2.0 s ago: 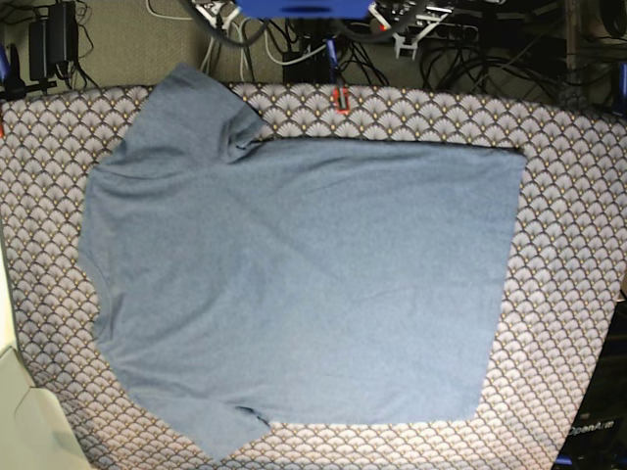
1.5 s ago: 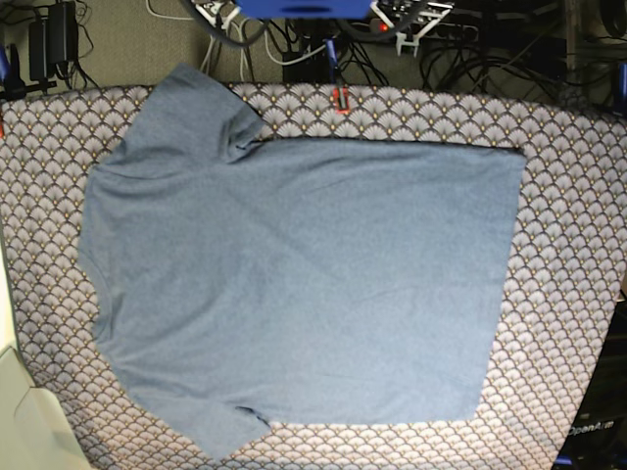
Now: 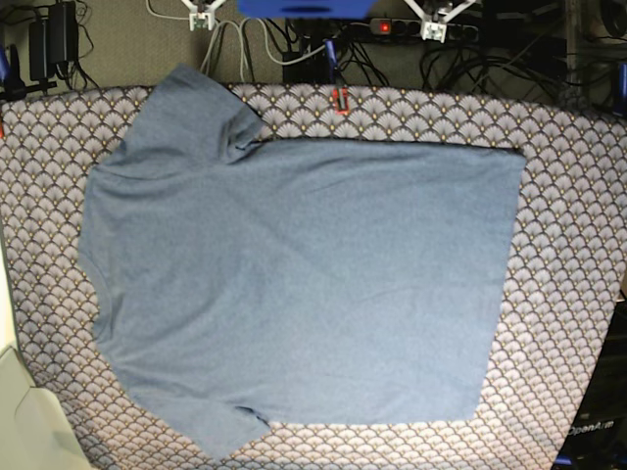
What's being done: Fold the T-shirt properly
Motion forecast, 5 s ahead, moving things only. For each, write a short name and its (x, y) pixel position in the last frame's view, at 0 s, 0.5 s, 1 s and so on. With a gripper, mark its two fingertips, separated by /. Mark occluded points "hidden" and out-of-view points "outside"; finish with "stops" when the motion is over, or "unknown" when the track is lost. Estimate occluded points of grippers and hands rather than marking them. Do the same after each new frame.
robot's left gripper: (418, 17)/(418, 17) (468, 40)/(467, 40) (486, 94)/(469, 93) (494, 137)/(474, 137) (515, 145)/(495, 145) (514, 145)/(494, 145) (516, 141)/(496, 142) (543, 148)/(526, 154) (532, 160)/(515, 166) (522, 165)/(506, 171) (512, 165)/(498, 171)
robot's right gripper: (220, 3)/(219, 3) (188, 22)/(187, 22) (171, 84)/(147, 86) (172, 126)/(145, 127) (154, 110)/(132, 107) (174, 108)/(151, 107) (168, 111)/(167, 111) (169, 117)/(168, 117) stops

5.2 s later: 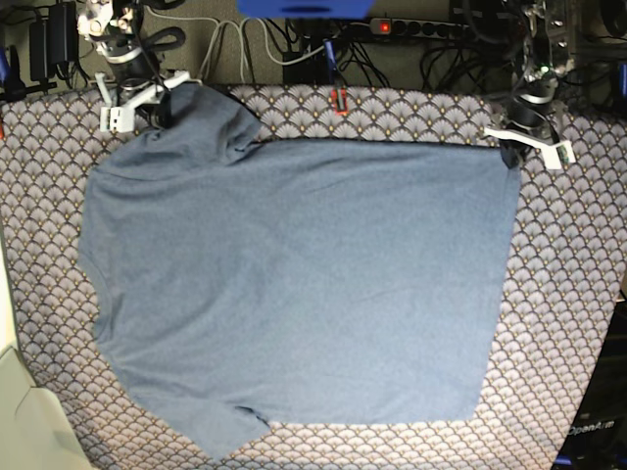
blue T-shirt: (290, 272) (290, 276) (290, 280) (290, 301) (290, 321) (291, 326) (292, 332) stops
robot's left gripper: (506, 164)/(505, 165) (504, 146)/(502, 147) (529, 192)/(528, 193) (530, 251)/(529, 252) (504, 275)/(503, 276) (516, 306)/(515, 307) (490, 332)/(488, 332) (496, 362)/(494, 362) (506, 348)/(491, 348) (546, 293)/(500, 300) (523, 277)/(476, 284)
robot's right gripper: (167, 118)/(165, 118) (156, 123)/(154, 123) (148, 183)/(147, 183) (135, 242)/(133, 243) (118, 291)/(117, 292) (151, 315)/(149, 316) (146, 346)/(145, 346) (158, 341)/(157, 341) (163, 337)/(149, 344) (140, 310)/(116, 320) (136, 300)/(112, 309)

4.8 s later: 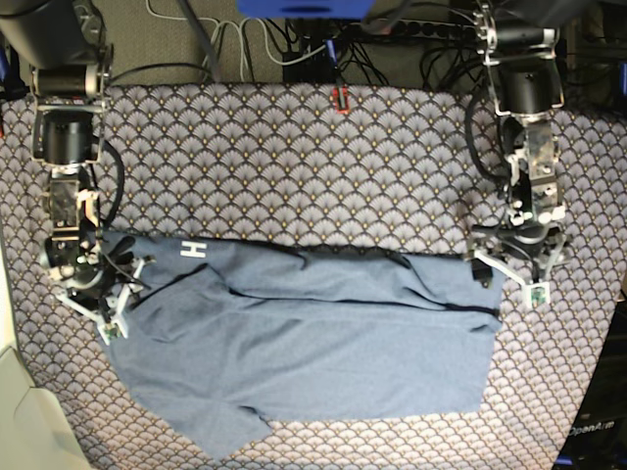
blue T-shirt: (293, 334) (293, 334) (293, 334) (293, 333) (294, 332) (294, 331) (294, 331) (294, 329) (296, 317) (299, 287) (304, 243)
robot's left gripper: (528, 278)/(482, 285) (519, 270)/(474, 278) (499, 274)/(488, 277) (494, 275)/(493, 275) (501, 273)/(499, 274) (501, 273)/(499, 274) (501, 273)/(499, 274) (501, 273)/(499, 273) (509, 261)/(507, 261) (510, 205)/(508, 205) (529, 154)/(527, 154)
robot's right gripper: (136, 296)/(112, 305) (130, 292)/(106, 301) (122, 309)/(98, 320) (93, 281)/(68, 289) (108, 258)/(83, 266) (116, 248)/(91, 256) (122, 242)/(97, 249) (115, 244)/(113, 245) (105, 225)/(103, 226) (101, 187)/(100, 188) (105, 142)/(104, 143)

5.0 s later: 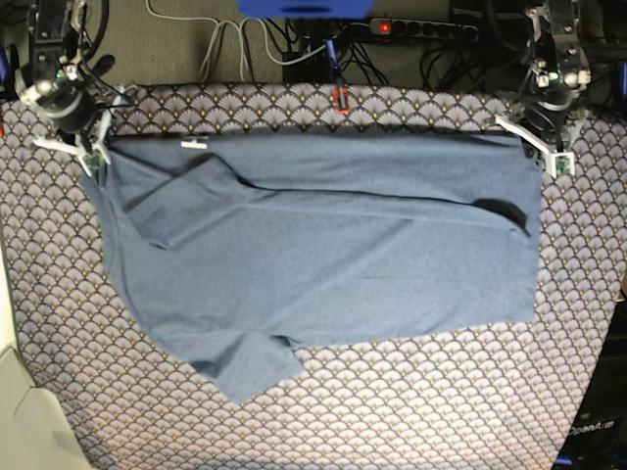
blue T-shirt: (304, 243) (305, 233) stops
robot's left gripper: (529, 154)/(527, 154) (529, 143)/(527, 143) (528, 138)/(526, 138) (545, 137)/(518, 138) (544, 151)/(515, 152) (558, 236)/(528, 239) (558, 294)/(532, 303) (552, 314)/(526, 322) (542, 298)/(515, 305) (540, 288)/(514, 294) (542, 288)/(516, 294)
robot's right gripper: (105, 142)/(104, 143) (102, 126)/(100, 127) (102, 126)/(100, 127) (106, 123)/(102, 125) (59, 152)/(34, 160) (83, 230)/(57, 242) (135, 319)/(113, 331) (172, 317)/(150, 326) (161, 332)/(138, 338) (159, 312)/(136, 317) (162, 306)/(139, 312)

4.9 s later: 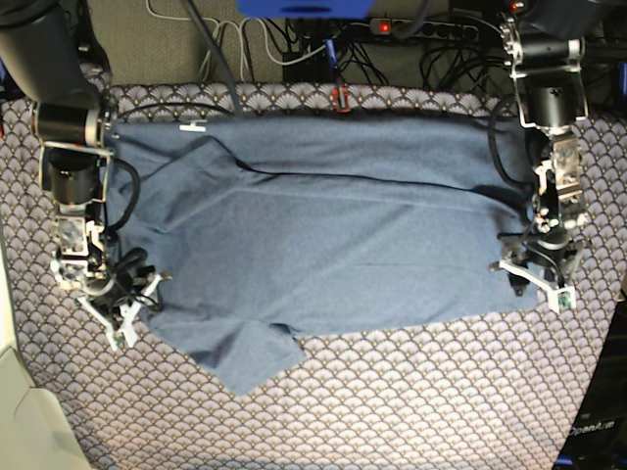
blue T-shirt: (305, 230) (305, 230) (305, 230) (305, 230) (305, 230) (305, 230) (305, 230) (305, 229) (308, 222) (308, 209) (307, 195)
robot's left gripper: (542, 288)/(516, 294) (560, 295)/(534, 302) (559, 299)/(534, 307) (541, 296)/(516, 303) (533, 295)/(508, 302) (534, 292)/(510, 299) (523, 291)/(521, 291) (523, 296)/(522, 296) (533, 282)/(532, 282) (535, 276)/(534, 277) (531, 239)/(530, 240)
robot's right gripper: (161, 306)/(138, 312) (156, 307)/(154, 307) (157, 307)/(155, 307) (157, 307)/(155, 307) (157, 307)/(155, 307) (157, 307)/(155, 307) (157, 307)/(155, 307) (150, 305)/(147, 306) (148, 287)/(145, 288) (130, 272)/(127, 274) (123, 233)/(121, 234)

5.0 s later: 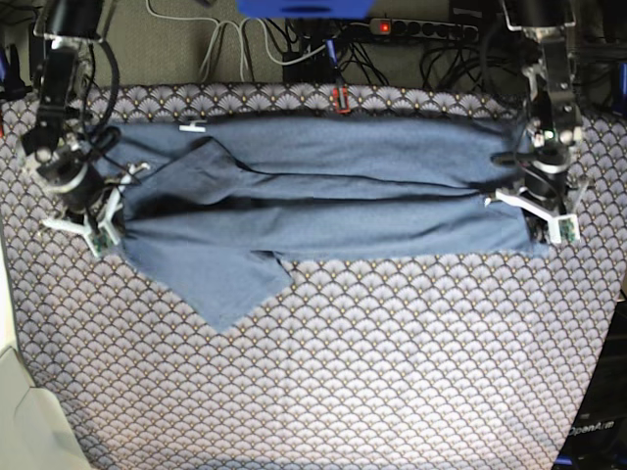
blue T-shirt: (307, 195) (303, 180) stops
robot's left gripper: (531, 239)/(530, 240) (551, 210)/(550, 211) (546, 191)/(545, 191) (557, 206)/(536, 211) (539, 206)/(518, 210) (547, 209)/(519, 214) (542, 196)/(514, 201) (551, 196)/(524, 203) (550, 193)/(523, 200) (550, 190)/(523, 197) (546, 184)/(519, 191)
robot's right gripper: (123, 233)/(121, 234) (120, 205)/(117, 207) (122, 186)/(119, 188) (127, 181)/(114, 189) (114, 186)/(101, 195) (137, 236)/(109, 255) (186, 261)/(162, 282) (219, 273)/(194, 292) (226, 271)/(203, 288) (217, 276)/(216, 277) (193, 281)/(192, 282)

